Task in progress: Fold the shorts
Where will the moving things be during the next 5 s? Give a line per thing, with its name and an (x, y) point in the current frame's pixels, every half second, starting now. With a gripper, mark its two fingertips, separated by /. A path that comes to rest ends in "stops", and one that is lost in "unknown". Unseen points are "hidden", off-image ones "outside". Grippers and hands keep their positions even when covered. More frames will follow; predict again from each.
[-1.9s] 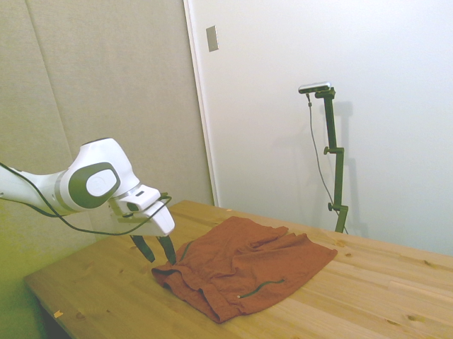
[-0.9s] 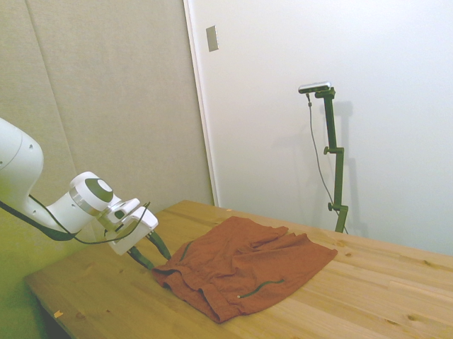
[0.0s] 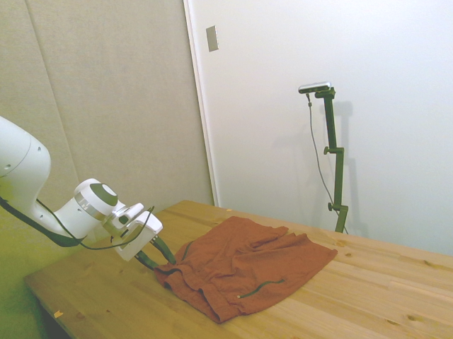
rust-orange shorts: (243, 267) (243, 267) (243, 267) (242, 268) (245, 271) (252, 275) (256, 275) stops
gripper: (174, 261)/(161, 271) (168, 265)/(161, 271) (165, 271)/(164, 271) (160, 261)/(159, 261) (180, 251)/(180, 251) (210, 266)/(210, 266) (239, 319)/(236, 318) (244, 312)/(233, 307) (209, 250)/(189, 253) (191, 238)/(174, 252) (194, 247)/(177, 260)

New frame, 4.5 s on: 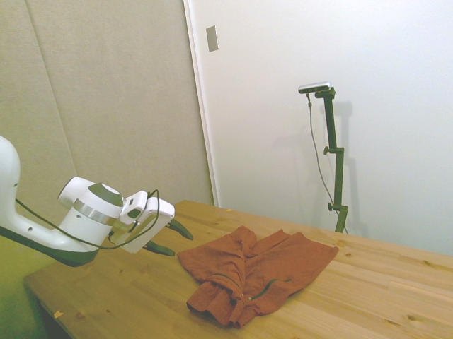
rust-orange shorts: (256, 274) (256, 274) (257, 274) (257, 274) (258, 274) (258, 274) (258, 272) (260, 270) (264, 271) (269, 275) (274, 278)
gripper: (191, 238)/(174, 252) (194, 247)/(177, 260) (200, 246)/(184, 257) (204, 245)/(187, 256) (202, 247)/(192, 253) (204, 248)/(202, 249) (205, 239)/(205, 239) (234, 217)/(234, 217) (278, 214)/(278, 214) (313, 219)/(313, 219) (348, 229)/(348, 229)

